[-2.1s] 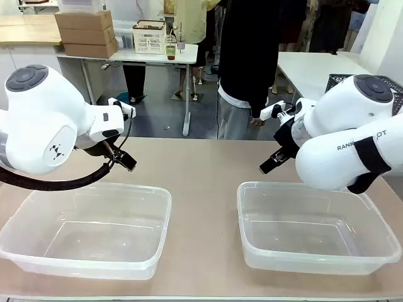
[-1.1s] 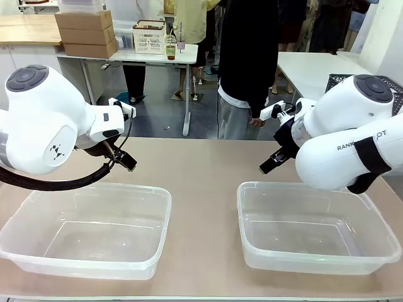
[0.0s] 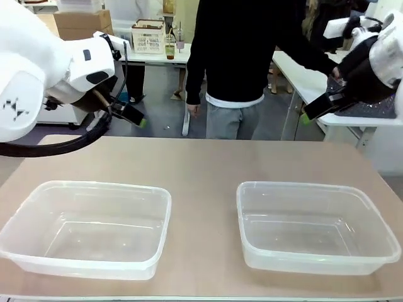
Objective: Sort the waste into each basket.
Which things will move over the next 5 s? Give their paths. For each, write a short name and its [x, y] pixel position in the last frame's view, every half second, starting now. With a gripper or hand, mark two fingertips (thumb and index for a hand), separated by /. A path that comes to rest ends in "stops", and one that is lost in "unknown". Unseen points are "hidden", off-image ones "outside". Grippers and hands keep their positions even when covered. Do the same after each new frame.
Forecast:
dark gray perforated basket: [366, 96] [349, 116] [325, 152] stops
crushed red can: hidden [346, 103] [327, 144] [326, 144] [326, 144] [336, 152] [334, 151] [327, 146] [321, 142] stops
large clear plastic bottle: hidden [323, 111] [302, 148] stops
clear plastic cup: hidden [326, 96] [323, 129] [323, 128] [322, 129] [322, 132] [320, 134] [316, 137] [312, 140] [310, 142] [308, 142]
hand on the left: [199, 112]/[196, 118] [195, 125]/[193, 131] [195, 126]/[193, 131] [211, 135]/[208, 141] [304, 124]/[299, 134] [324, 141]/[322, 152] [320, 141]/[318, 152] [315, 135]/[313, 146] [310, 129]/[308, 140] outside outside
hand on the right: [334, 77]/[340, 82] [340, 94]/[350, 92] [336, 128]/[349, 126] [338, 126]/[350, 126] [329, 149]/[338, 153] [331, 143]/[349, 154] [330, 138]/[346, 148] [327, 136]/[339, 142] [324, 134]/[331, 136] [324, 139]/[330, 136] [324, 144]/[331, 137]
robot's left gripper: [141, 123]/[115, 110] [64, 71]/[54, 93] [8, 52]/[1, 85] [24, 63]/[13, 94] outside outside outside [36, 185]/[4, 188] [43, 187]/[12, 189] [54, 205]/[21, 206] [40, 215]/[35, 215]
robot's right gripper: [337, 110]/[306, 118] outside/[402, 75] outside outside [266, 132]/[231, 109] [218, 181]/[174, 178] [191, 203]/[145, 196] [164, 228]/[124, 219] [172, 223]/[133, 214] [184, 229]/[146, 224] [162, 233]/[162, 233]

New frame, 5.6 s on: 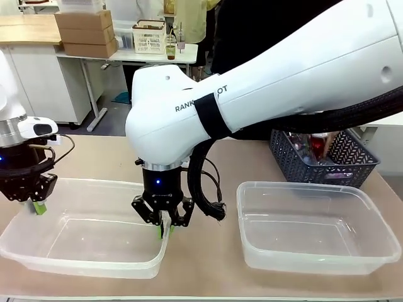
clear plastic bin: [86, 226] [91, 218] [107, 198] [134, 181] [165, 176] [195, 171] [201, 171] stops
crushed red can: [319, 144] [325, 156] [323, 161] [323, 158] [322, 158] [322, 158] [321, 156] [319, 154] [275, 91] [221, 122] [208, 178]
crushed black can: [322, 160] hidden [312, 153] [309, 153] hidden hidden hidden hidden hidden hidden [319, 138]
large clear plastic bottle: [303, 149] [307, 147] [307, 147] [307, 146] [308, 146] [308, 145] [309, 145] [309, 145] [311, 142] stops
hand on the left: outside outside [331, 129]/[330, 142] [326, 133]/[319, 147] [321, 138]/[315, 150] [317, 142]/[311, 154] [309, 139]/[304, 150] [301, 133]/[297, 143] [268, 86]/[271, 96] [229, 87]/[224, 101] [233, 105]/[223, 119]
hand on the right: [325, 151]/[331, 138] [330, 133]/[337, 145] [322, 130]/[330, 134] [320, 138]/[329, 142] [321, 146]/[331, 152] [322, 154]/[334, 162] [320, 153]/[331, 158] [317, 150]/[326, 151] [285, 95]/[290, 104] [309, 132]/[315, 138] [314, 127]/[323, 135]
robot's left gripper: [41, 213]/[33, 213] [36, 208]/[34, 208] [45, 191]/[42, 191] [54, 183]/[52, 184] [84, 175]/[82, 176] [132, 158]/[129, 159] stops
robot's right gripper: [169, 236]/[161, 236] [168, 233]/[166, 232] [198, 197]/[195, 197] [207, 189]/[205, 189] [234, 180]/[232, 180] [277, 175]/[275, 175] stops

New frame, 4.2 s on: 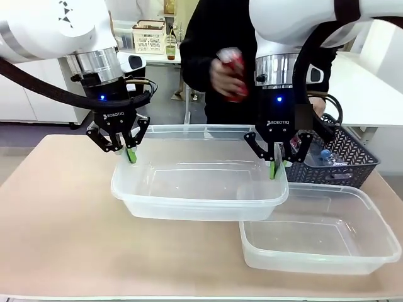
crushed red can: [233, 75] [213, 154] [207, 187] [207, 192] [205, 195] [202, 198] [200, 199] [200, 199] [200, 199] [198, 200] [196, 200]
crushed black can: hidden [314, 157] [324, 119] [282, 97] [241, 125] [204, 164] [190, 180] [190, 180] [189, 181] [187, 183] [181, 183]
dented red can: [295, 141] [295, 141] [295, 141] [295, 141] [295, 141] [295, 141] [295, 141] [277, 111] [239, 123] [201, 161] [199, 165]
hand on the left: [234, 65]/[242, 75] [225, 103]/[211, 118] [243, 100]/[241, 111] [256, 85]/[252, 99] [253, 91]/[251, 104] [248, 102]/[248, 113] [257, 107]/[257, 118] [261, 94]/[262, 109] [242, 97]/[229, 112] [209, 107]/[181, 122] [181, 97]/[171, 121]
hand on the right: [310, 115]/[316, 120] [308, 144]/[315, 151] [320, 104]/[332, 113] [289, 90]/[294, 101] [286, 105]/[291, 112] [293, 123]/[301, 126] [294, 130]/[303, 132] [282, 106]/[290, 114] [293, 91]/[296, 104] [313, 85]/[311, 101] [305, 73]/[307, 89]

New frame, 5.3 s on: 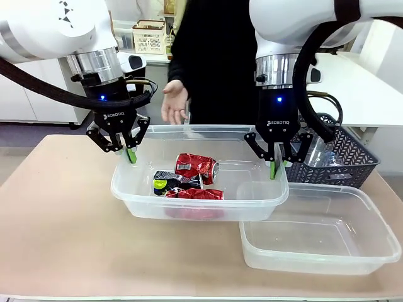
clear plastic bin: [200, 172] [195, 146] [192, 130] [191, 130] [191, 130] [193, 131] [195, 132] [196, 133] [196, 134] [184, 130] [114, 120]
crushed red can: [194, 200] [189, 170] [186, 152] [185, 152] [186, 151] [189, 151] [191, 153] [192, 155] [192, 156] [180, 149] [108, 132]
crushed black can: [178, 184] [175, 153] [174, 134] [173, 134] [173, 135] [176, 136] [178, 137] [179, 138] [179, 140] [169, 136] [113, 123]
dented red can: [197, 168] [193, 143] [190, 128] [189, 129] [190, 129] [191, 129] [193, 131] [194, 132] [193, 133] [180, 129] [112, 118]
hand on the left: [164, 91]/[165, 120] [153, 92]/[168, 121] [145, 91]/[169, 122] [144, 88]/[167, 121] [143, 88]/[167, 120] [145, 89]/[170, 120] [148, 91]/[172, 120] [148, 92]/[173, 121] [148, 95]/[173, 122] [141, 96]/[157, 120] [89, 95]/[90, 108]
hand on the right: [300, 66]/[304, 82] [261, 86]/[253, 111] [237, 98]/[222, 129] [236, 98]/[222, 129] [236, 99]/[222, 129] [237, 100]/[223, 129] [238, 101]/[224, 129] [239, 101]/[225, 131] [237, 100]/[225, 131] [226, 100]/[219, 128] [180, 112]/[181, 125]
robot's left gripper: [132, 161]/[130, 161] [133, 134]/[131, 134] [138, 116]/[136, 116] [136, 115]/[134, 115] [143, 114]/[127, 115] [149, 109]/[130, 110] [155, 103]/[123, 104] [155, 102]/[123, 103] [141, 102]/[104, 102] [119, 137]/[80, 131] [122, 130]/[84, 125]
robot's right gripper: [278, 178]/[275, 177] [265, 156]/[263, 156] [253, 140]/[251, 140] [253, 139]/[251, 139] [260, 138]/[245, 137] [269, 130]/[251, 127] [274, 132]/[242, 126] [275, 132]/[243, 125] [310, 127]/[272, 113] [343, 147]/[302, 129] [343, 146]/[302, 126]

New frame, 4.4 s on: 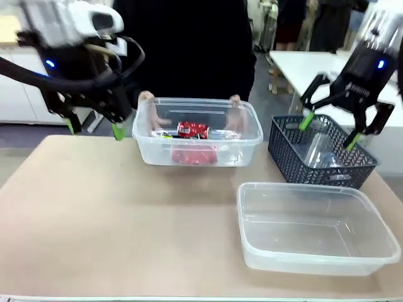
clear plastic bin: [198, 132] [128, 122] [70, 120] [57, 150] stops
clear plastic bin: [314, 227] [314, 227] [314, 227] [314, 227] [314, 227] [314, 227] [314, 227] [314, 227] [315, 226] [318, 222] [321, 219]
crushed red can: [195, 153] [122, 135] [62, 126] [48, 151] stops
crushed black can: [181, 139] [124, 125] [77, 120] [71, 146] stops
dented red can: [193, 131] [125, 120] [73, 118] [81, 150] stops
hand on the left: [151, 96]/[171, 123] [99, 95]/[104, 110] [54, 99]/[46, 105] [35, 120]/[23, 124] outside outside [313, 136]/[315, 144] [319, 142]/[317, 153] [320, 128]/[317, 141] [319, 121]/[319, 141] [318, 115]/[321, 140]
hand on the right: [235, 98]/[227, 129] [189, 109]/[188, 126] [153, 119]/[157, 123] outside outside outside [328, 132]/[340, 132] [330, 138]/[341, 151] [331, 143]/[339, 154] [326, 147]/[339, 159] [322, 151]/[340, 164]
robot's left gripper: [118, 136]/[79, 131] [122, 130]/[84, 125] [196, 139]/[155, 139] [278, 170]/[236, 165] [270, 186]/[230, 179] [269, 235]/[230, 225] [267, 227]/[229, 219] [253, 221]/[242, 219] [248, 220]/[247, 220] [245, 217]/[243, 217] [245, 217]/[242, 216]
robot's right gripper: [345, 147]/[304, 128] [343, 146]/[302, 126] [385, 148]/[342, 127] outside outside/[383, 167] [387, 197]/[348, 188] [397, 222]/[358, 219] [394, 240]/[378, 240] [387, 236]/[382, 237] [386, 234]/[383, 234] [392, 230]/[390, 230]

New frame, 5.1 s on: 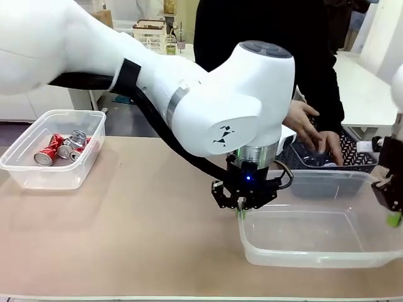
clear plastic bin: [321, 218] [275, 198] [230, 177] [211, 168] stops
large clear plastic bottle: [309, 150] [310, 148] [311, 147] [294, 135] [264, 116] [235, 97] [202, 100] [209, 155] [203, 178] [204, 181] [204, 181]
clear plastic cup: [317, 155] [319, 151] [321, 146] hidden hidden hidden hidden [289, 113] [233, 76] [200, 140] [198, 157]
crushed plastic bottle with blue cap: [328, 167] [328, 163] [328, 159] [328, 161] [329, 168] [329, 175] [329, 176] [329, 176] [329, 176] [329, 176] [288, 127]
hand on the left: [318, 114]/[322, 140] outside outside outside outside [227, 69]/[220, 101] [204, 82]/[188, 93] [229, 100]/[223, 116] [237, 67]/[231, 83] [218, 105]/[193, 114] [228, 89]/[219, 103]
hand on the right: [321, 152]/[340, 165] [324, 143]/[338, 152] [327, 134]/[337, 140] outside outside outside outside [290, 114]/[300, 127] outside [319, 165]/[332, 175] [287, 120]/[293, 134]
robot's left gripper: [242, 215]/[240, 215] [180, 180]/[177, 180] [137, 162]/[134, 162] stops
robot's right gripper: [396, 224]/[394, 224] [339, 167]/[336, 167] [282, 170]/[280, 170] stops

